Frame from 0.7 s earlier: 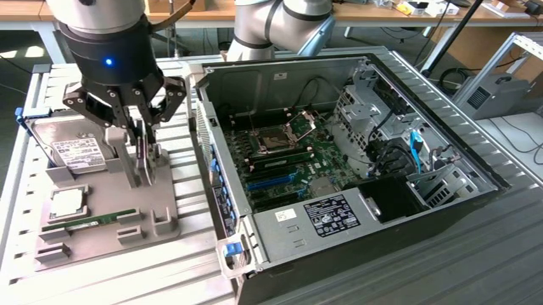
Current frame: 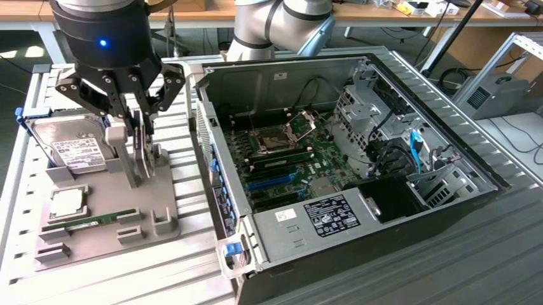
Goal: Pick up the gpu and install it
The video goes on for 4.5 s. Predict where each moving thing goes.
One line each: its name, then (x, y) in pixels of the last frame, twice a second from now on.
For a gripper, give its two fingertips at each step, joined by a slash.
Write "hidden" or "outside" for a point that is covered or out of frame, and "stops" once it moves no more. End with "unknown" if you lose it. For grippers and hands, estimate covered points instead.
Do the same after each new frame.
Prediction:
graphics card: (143, 142) (140, 133) (137, 124) (136, 118) (135, 114) (135, 114) (134, 113) (135, 113) (140, 112) (147, 111)
gripper: (148, 126)/(134, 128) (145, 116)/(130, 117) (142, 105)/(127, 107) (140, 97)/(124, 98) (140, 96)/(124, 98) (140, 96)/(124, 98) (139, 95)/(124, 97) (140, 95)/(125, 96) (144, 94)/(128, 95) (150, 93)/(135, 94)

